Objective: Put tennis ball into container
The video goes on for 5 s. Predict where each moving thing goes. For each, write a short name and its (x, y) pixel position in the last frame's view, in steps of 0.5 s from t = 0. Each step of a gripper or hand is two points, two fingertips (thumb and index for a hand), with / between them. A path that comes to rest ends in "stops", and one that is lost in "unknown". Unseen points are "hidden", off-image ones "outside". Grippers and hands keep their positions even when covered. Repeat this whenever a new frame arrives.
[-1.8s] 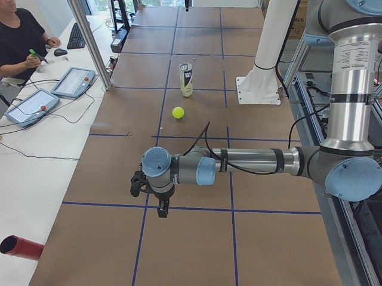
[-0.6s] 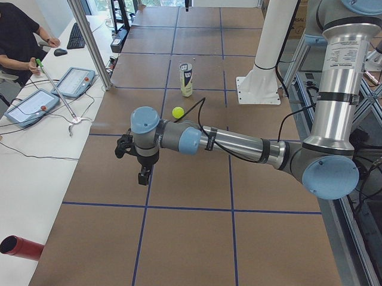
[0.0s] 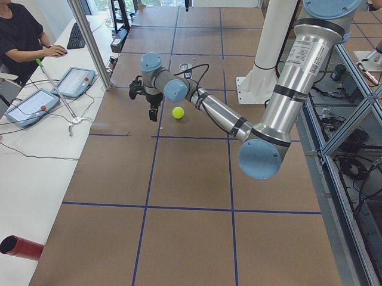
yellow tennis ball: (178, 113) (178, 113) (178, 113) (178, 113) (178, 113) (178, 112) (177, 110) (178, 98) (178, 78) (179, 60) (184, 62)
black robot gripper: (153, 122)/(155, 116) (168, 113)/(169, 107) (175, 112)/(175, 106) (176, 115)/(176, 109) (176, 117)/(177, 111) (177, 118)/(177, 112) (176, 116)/(177, 110) (177, 103)/(177, 98) (178, 83)/(179, 78) (179, 65)/(180, 60) (184, 66)/(184, 61)
human hand on the left: (61, 54)/(67, 52) (61, 53)/(67, 51) (61, 53)/(67, 50) (63, 50)/(68, 48) (69, 37)/(75, 34) (71, 31)/(77, 28) (61, 45)/(66, 43) (57, 52)/(62, 50) (59, 53)/(65, 51) (61, 53)/(66, 51) (52, 43)/(57, 46)

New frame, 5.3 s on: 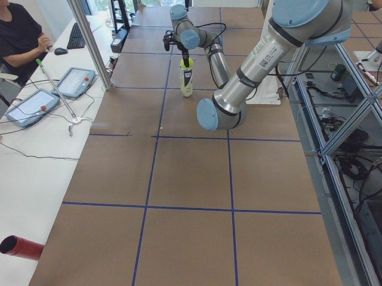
yellow tennis ball: (187, 63) (187, 67) (186, 71) stops
black robot gripper: (187, 67)/(187, 62) (186, 71)/(186, 65) (185, 77)/(185, 71) (173, 121)/(174, 114) (160, 166)/(162, 158) (155, 201)/(158, 194) (157, 229)/(159, 223) (158, 231)/(161, 226) (160, 229)/(162, 224) (162, 228)/(164, 223) (161, 225)/(163, 220)
human hand on the left: (46, 38)/(51, 42) (47, 39)/(52, 42) (48, 40)/(52, 41) (46, 40)/(51, 42) (45, 39)/(49, 42) (45, 40)/(49, 42) (45, 40)/(51, 43) (46, 42)/(51, 44) (46, 44)/(51, 45) stops

